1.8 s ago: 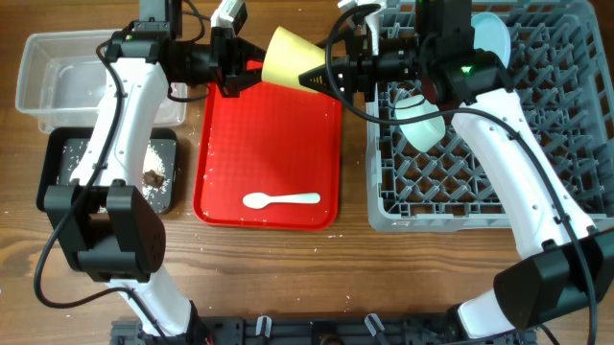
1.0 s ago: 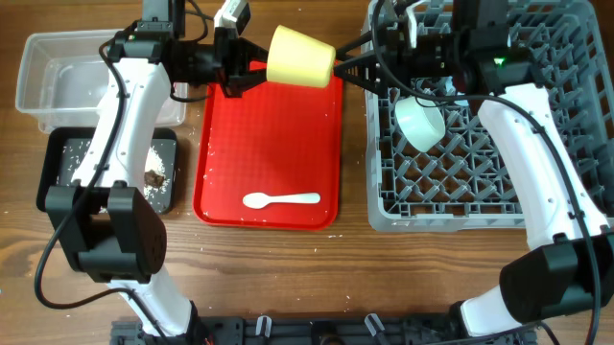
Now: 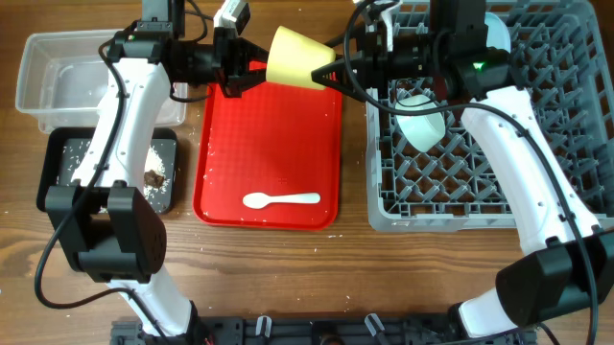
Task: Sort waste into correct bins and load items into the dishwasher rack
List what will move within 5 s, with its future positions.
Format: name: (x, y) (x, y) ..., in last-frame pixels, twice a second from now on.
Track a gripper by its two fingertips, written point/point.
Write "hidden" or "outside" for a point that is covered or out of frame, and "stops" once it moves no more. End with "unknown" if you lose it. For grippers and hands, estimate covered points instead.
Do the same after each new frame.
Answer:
yellow cup: (300, 59) (297, 62) (362, 59) (432, 158) (426, 169) (420, 180) (414, 187) (416, 187) (409, 200) stops
robot's left gripper: (287, 66)/(287, 66) (288, 68)/(288, 63) (288, 71)/(288, 66) (239, 95)/(248, 91) (231, 97)/(242, 93) (230, 99)/(241, 94) (228, 99)/(239, 95) (226, 99)/(237, 95) (224, 100)/(237, 95) (170, 106)/(208, 84) (170, 106)/(208, 84)
robot's right gripper: (313, 76)/(316, 55) (311, 77)/(314, 56) (370, 63)/(382, 59) (428, 145)/(459, 153) (412, 158)/(441, 165) (408, 155)/(437, 161) (403, 167)/(433, 172) (407, 158)/(438, 162) (392, 160)/(440, 167) (273, 185)/(293, 165) (279, 205)/(289, 188)

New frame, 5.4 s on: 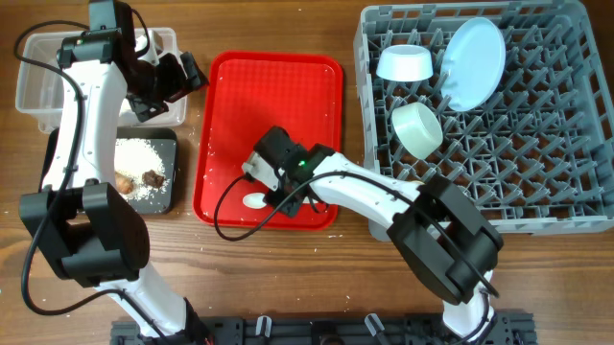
white plastic spoon: (281, 199) (286, 173) (437, 156) (465, 188) (463, 196) stops
robot's left gripper: (170, 106)/(208, 84) (170, 106)/(208, 84) (170, 106)/(208, 84) (170, 106)/(208, 84) (170, 106)/(208, 84) (170, 106)/(208, 84) (170, 106)/(208, 84) (170, 106)/(208, 84) (145, 53)/(194, 38) (160, 160)/(211, 164) (163, 182)/(212, 183)
robot's right gripper: (274, 204)/(284, 187) (280, 184)/(281, 183) (468, 133)/(469, 133) (465, 142)/(490, 185) (457, 176)/(505, 191) (453, 179)/(510, 174) (440, 171)/(493, 167) (434, 176)/(481, 174) stops

